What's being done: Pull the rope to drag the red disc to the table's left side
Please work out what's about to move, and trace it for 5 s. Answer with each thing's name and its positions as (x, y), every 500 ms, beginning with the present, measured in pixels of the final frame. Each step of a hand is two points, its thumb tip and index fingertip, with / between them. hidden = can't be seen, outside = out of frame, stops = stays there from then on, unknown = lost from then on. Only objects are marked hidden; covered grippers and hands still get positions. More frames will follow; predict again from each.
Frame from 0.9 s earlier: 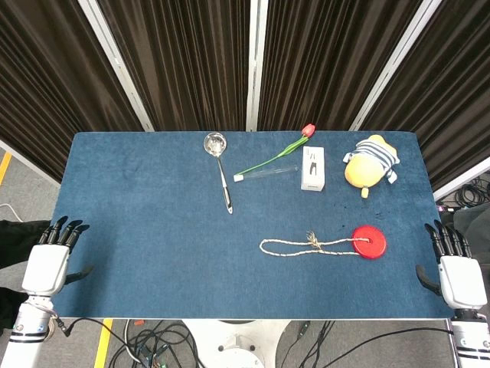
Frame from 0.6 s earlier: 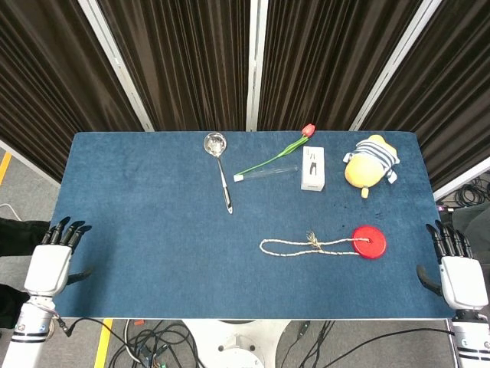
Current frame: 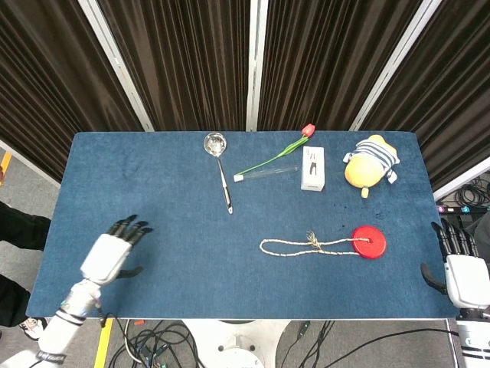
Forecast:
red disc: (369, 241) (369, 241) (369, 241) (369, 241) (369, 241) (369, 241) (369, 241) (369, 241) (350, 244) (346, 244) (303, 243)
knotted beige rope loop: (312, 246) (312, 246) (312, 246) (312, 246) (312, 246) (312, 246) (312, 246) (312, 247) (297, 248) (291, 247) (249, 240)
left robot hand: (142, 268)/(153, 229) (199, 273)/(223, 241) (243, 273)/(275, 248) (259, 270)/(289, 247) (257, 268)/(284, 247) (255, 268)/(282, 247) (253, 268)/(280, 248) (253, 267)/(278, 249) (251, 268)/(269, 253) (246, 257)/(253, 250) (202, 244)/(205, 238)
right robot hand: (423, 264)/(432, 222) (430, 261)/(442, 219) (438, 260)/(453, 217) (446, 261)/(462, 218) (451, 261)/(469, 219) (450, 261)/(469, 220) (449, 262)/(466, 221) (447, 262)/(465, 221) (446, 262)/(464, 220) (445, 263)/(461, 220) (436, 261)/(448, 218)
human hand: outside outside outside (28, 160)/(38, 158) (20, 242)/(34, 241) outside (16, 171)/(25, 170) (29, 195)/(41, 193) outside (15, 199)/(28, 195) (17, 180)/(28, 178)

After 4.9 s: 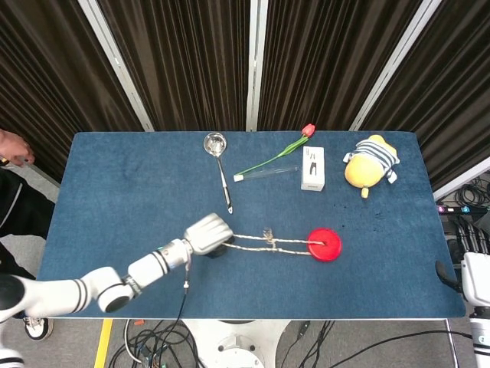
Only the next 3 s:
red disc: (324, 245) (219, 238) (166, 230) (132, 224) stops
knotted beige rope loop: (270, 243) (162, 228) (113, 212) (89, 205) (100, 217) (104, 231) (105, 231)
left robot hand: (224, 248)/(227, 243) (115, 228)/(116, 219) (67, 201)/(67, 193) (60, 192)/(60, 185) (98, 216)/(107, 191) (99, 237)/(107, 189) (79, 245)/(74, 198)
right robot hand: (438, 261)/(450, 219) (429, 259)/(440, 217) (426, 260)/(437, 218) (424, 260)/(434, 219) (423, 260)/(433, 219) (422, 262)/(432, 220) (417, 264)/(426, 222)
human hand: (21, 164)/(31, 163) (2, 242)/(16, 240) outside outside (31, 184)/(43, 179) outside (8, 208)/(21, 205)

